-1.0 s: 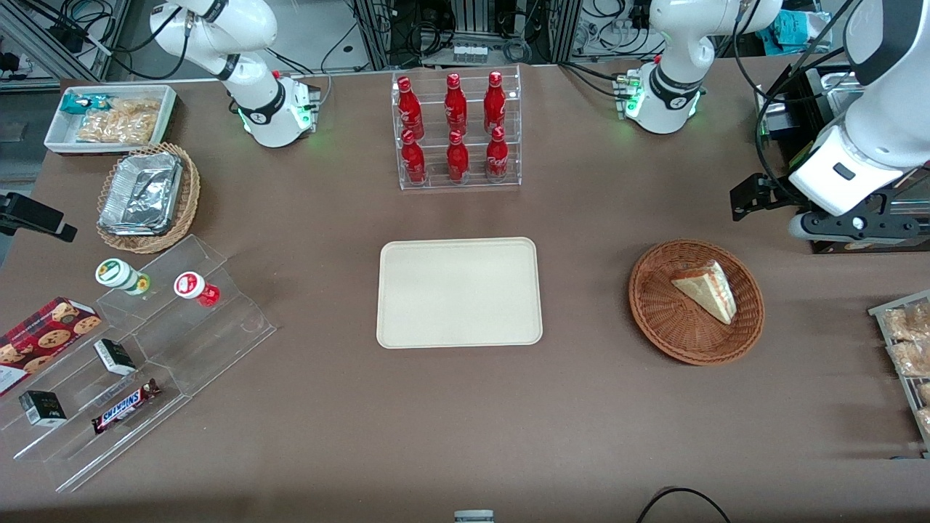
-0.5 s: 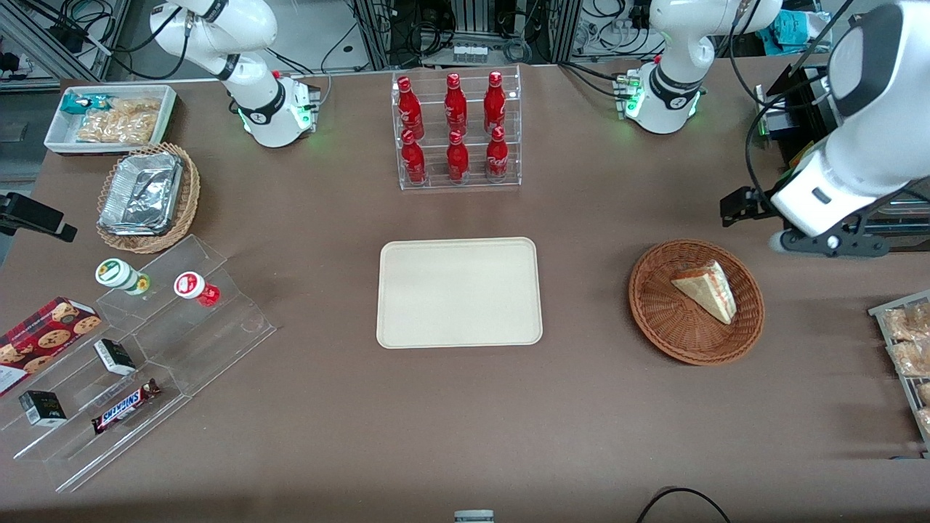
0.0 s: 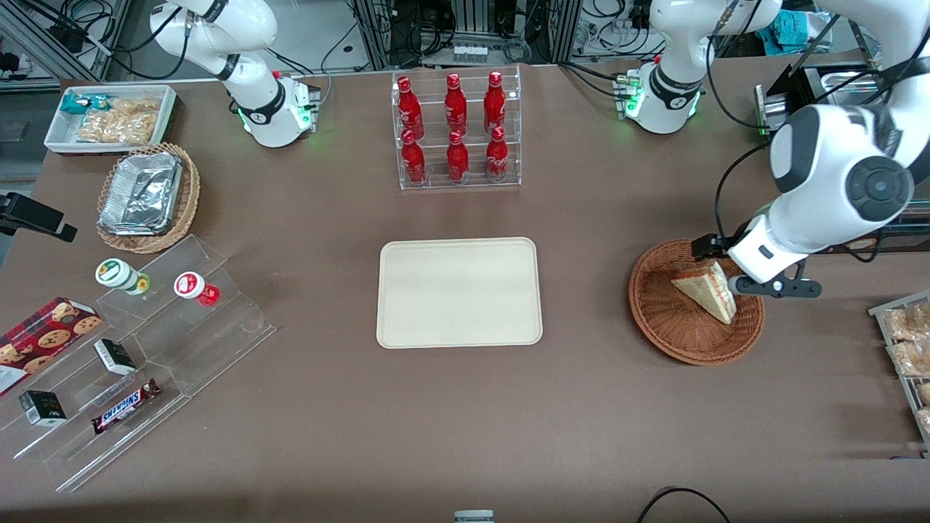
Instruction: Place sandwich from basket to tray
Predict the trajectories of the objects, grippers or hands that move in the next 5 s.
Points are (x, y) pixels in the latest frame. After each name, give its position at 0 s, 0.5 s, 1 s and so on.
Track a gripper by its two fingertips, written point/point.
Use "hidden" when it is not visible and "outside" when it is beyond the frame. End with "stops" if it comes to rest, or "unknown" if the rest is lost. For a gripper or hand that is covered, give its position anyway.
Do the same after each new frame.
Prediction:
triangular sandwich: (706, 289) (706, 289) (706, 289) (706, 289) (706, 289) (712, 285) (647, 292) (560, 296) (491, 288) (462, 286) (458, 288)
gripper: (698, 258)/(745, 261) (701, 272)/(741, 262) (705, 283)/(730, 254) (698, 289)/(719, 258) (697, 290)/(712, 266) (711, 277)/(715, 271) (658, 271)/(664, 268) (558, 272)/(565, 271) (483, 266)/(489, 265) (457, 268)/(462, 267) (444, 271)/(467, 266)

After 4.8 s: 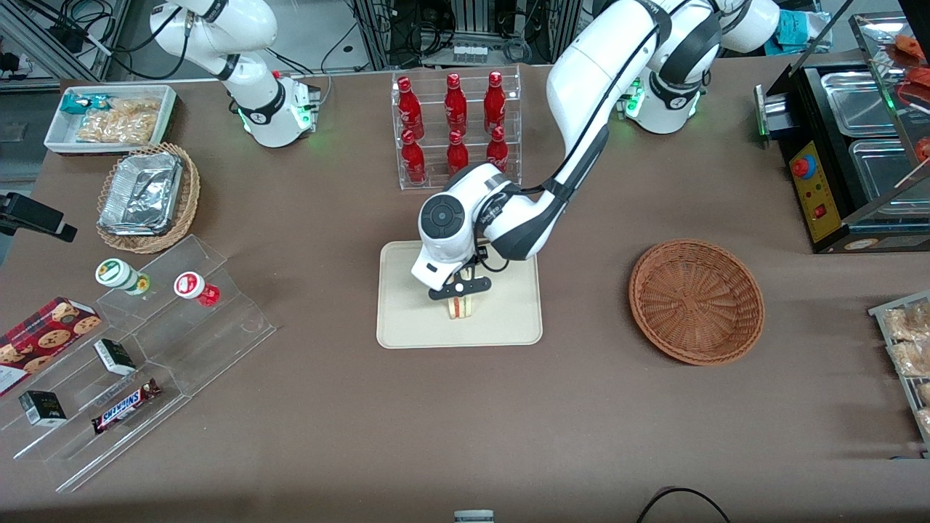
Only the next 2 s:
gripper: (451, 270)/(464, 267) (438, 266)/(477, 258) (479, 266)/(520, 254) (571, 262)/(617, 255) (673, 220)/(725, 219)

